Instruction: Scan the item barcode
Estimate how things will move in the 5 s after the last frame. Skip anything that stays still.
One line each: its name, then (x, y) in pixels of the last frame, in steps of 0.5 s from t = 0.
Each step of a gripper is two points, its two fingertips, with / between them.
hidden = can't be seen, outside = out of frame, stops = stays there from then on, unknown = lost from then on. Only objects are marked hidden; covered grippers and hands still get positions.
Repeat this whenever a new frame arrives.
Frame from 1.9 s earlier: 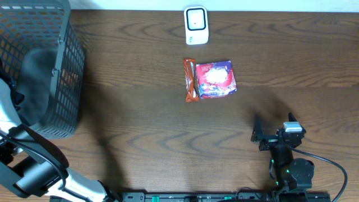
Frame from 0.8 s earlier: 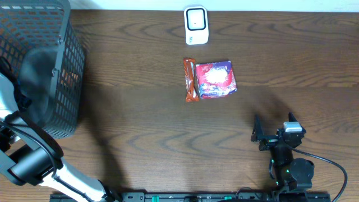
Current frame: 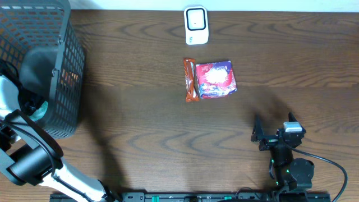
teal snack packet: (37, 112) (37, 109) (37, 108) (37, 108) (37, 108) (37, 109) (36, 110) (34, 109) (33, 105) (32, 99) (31, 93)
left gripper: (44, 101)/(31, 114) (44, 93)/(31, 111) (42, 89)/(30, 109) (41, 84)/(29, 107) (44, 90)/(32, 110) (46, 94)/(38, 113) (45, 87)/(39, 106) (41, 87)/(39, 104) (38, 86)/(38, 101) (37, 84)/(37, 97) (35, 82)/(35, 93)

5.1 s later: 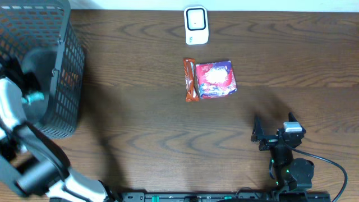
teal snack packet: (31, 93) (68, 18) (150, 42) (173, 65) (177, 73) (181, 78) (181, 80) stops
left gripper: (35, 81)/(35, 93) (73, 27)/(75, 36) (153, 44)/(153, 53) (177, 61)/(176, 69) (181, 68)/(181, 76) (186, 70)/(185, 79) (183, 62)/(183, 70) (178, 52)/(178, 59) (172, 64)/(172, 72) (171, 69)/(171, 76) (171, 71)/(171, 78)

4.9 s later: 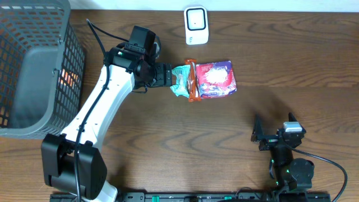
left gripper: (171, 71)/(171, 78) (171, 72)/(171, 78) (171, 72)/(171, 79) (171, 72)/(171, 79) (171, 72)/(171, 78) (166, 65)/(166, 72) (128, 31)/(130, 38) (76, 27)/(76, 34) (26, 35)/(25, 42) (15, 38)/(14, 45) (30, 38)/(30, 45)

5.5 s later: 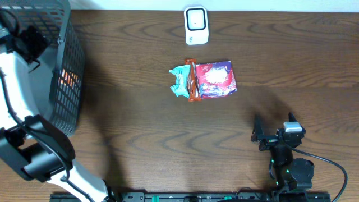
small orange packet: (68, 78) (68, 78) (68, 79) (57, 75) (39, 67) (47, 47) (96, 24) (157, 58) (160, 76) (160, 86) (160, 87)
left gripper: (44, 38)/(46, 45) (56, 47)/(57, 59) (59, 58)/(60, 72) (51, 60)/(51, 73) (36, 56)/(35, 66) (44, 39)/(43, 48) (92, 16)/(93, 26) (164, 45)/(164, 53) (168, 63)/(167, 71) (170, 66)/(170, 76) (155, 58)/(155, 67)

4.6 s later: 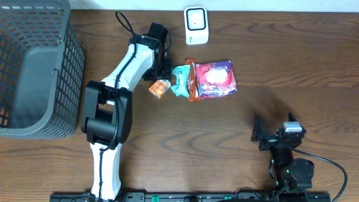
left gripper: (171, 66)/(170, 76) (151, 56)/(151, 65) (138, 55)/(139, 63) (143, 65)/(143, 73) (148, 74)/(148, 80) (152, 79)/(152, 85) (152, 81)/(152, 87) (153, 79)/(153, 86) (155, 81)/(155, 87) (157, 81)/(156, 88) (159, 81)/(159, 87)

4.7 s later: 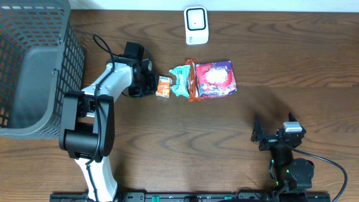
left gripper: (157, 81)/(156, 88) (161, 80)/(160, 87) (162, 80)/(161, 87) (152, 79)/(152, 86) (142, 79)/(143, 85) (139, 80)/(140, 87) stops
right gripper: (257, 116)/(291, 113) (257, 116)/(291, 113) (257, 116)/(291, 113) (257, 116)/(291, 113) (257, 116)/(291, 113) (257, 116)/(291, 113) (257, 116)/(291, 113) (257, 116)/(291, 113) (250, 117)/(283, 112) (242, 116)/(270, 105) (246, 104)/(277, 91)

